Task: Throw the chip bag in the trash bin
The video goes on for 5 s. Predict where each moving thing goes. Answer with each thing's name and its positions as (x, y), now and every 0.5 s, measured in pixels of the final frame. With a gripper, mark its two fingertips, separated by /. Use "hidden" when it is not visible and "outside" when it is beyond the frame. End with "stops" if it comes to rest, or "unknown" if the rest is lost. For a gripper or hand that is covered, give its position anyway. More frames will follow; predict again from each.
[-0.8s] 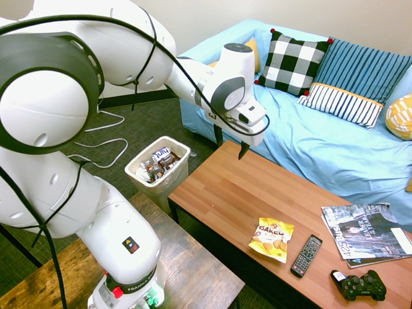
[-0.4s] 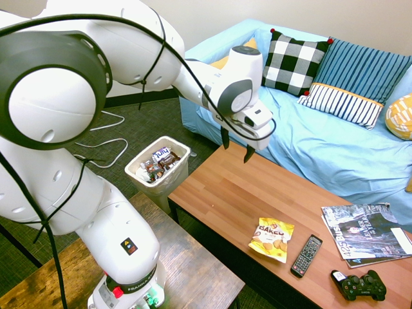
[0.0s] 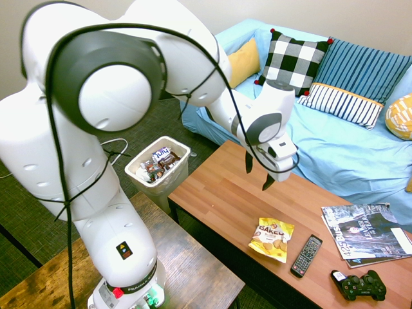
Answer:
yellow chip bag: (272, 239) (272, 239) (272, 239) (272, 239) (273, 239) (276, 238) (266, 207) (256, 175) (212, 138) (183, 126) (171, 132)
gripper: (265, 187)/(250, 171) (277, 218)/(268, 201) (282, 232)/(275, 215) (279, 236)/(272, 219) (280, 235)/(274, 221) (278, 231)/(275, 224) (282, 217)/(282, 217) (259, 162)/(259, 162) (202, 115)/(202, 115) (169, 111)/(169, 111) (155, 117)/(155, 117)

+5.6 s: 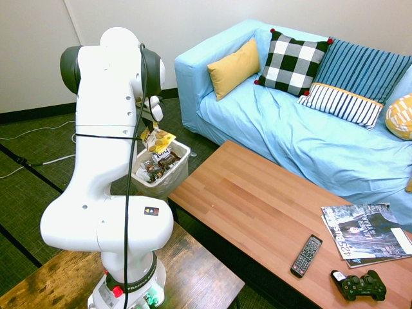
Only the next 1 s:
yellow chip bag: (157, 140) (157, 148) (153, 150)
gripper: (152, 128)/(152, 128) (151, 136)/(151, 136) (149, 137)/(148, 137)

